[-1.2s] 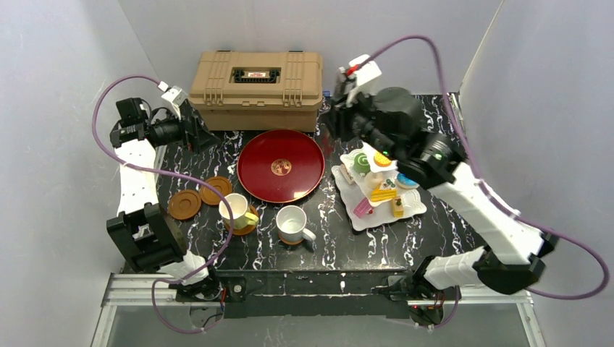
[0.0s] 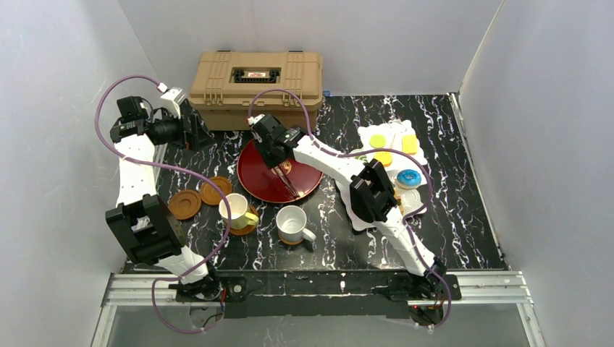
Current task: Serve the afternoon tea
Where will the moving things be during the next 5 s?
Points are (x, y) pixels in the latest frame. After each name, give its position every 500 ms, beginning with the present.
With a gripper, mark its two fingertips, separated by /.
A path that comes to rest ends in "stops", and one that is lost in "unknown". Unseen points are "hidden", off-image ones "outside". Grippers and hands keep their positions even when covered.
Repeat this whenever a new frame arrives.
robot's left gripper: (195, 135)/(215, 141) (194, 135)/(214, 141) (193, 136)/(213, 141) (192, 134)/(213, 137) (191, 128)/(211, 130) (206, 162)/(226, 159) (208, 165)/(228, 161) (209, 173)/(230, 170) (213, 174)/(235, 171) (220, 178)/(244, 179) (217, 173)/(242, 175)
robot's right gripper: (268, 166)/(274, 162) (261, 168)/(276, 160) (248, 160)/(269, 146) (335, 53)/(371, 48) (440, 89)/(467, 101) (434, 143)/(458, 156) (430, 153)/(453, 164) (431, 152)/(454, 164) (429, 168)/(453, 180) (415, 172)/(441, 180) (408, 174)/(433, 179)

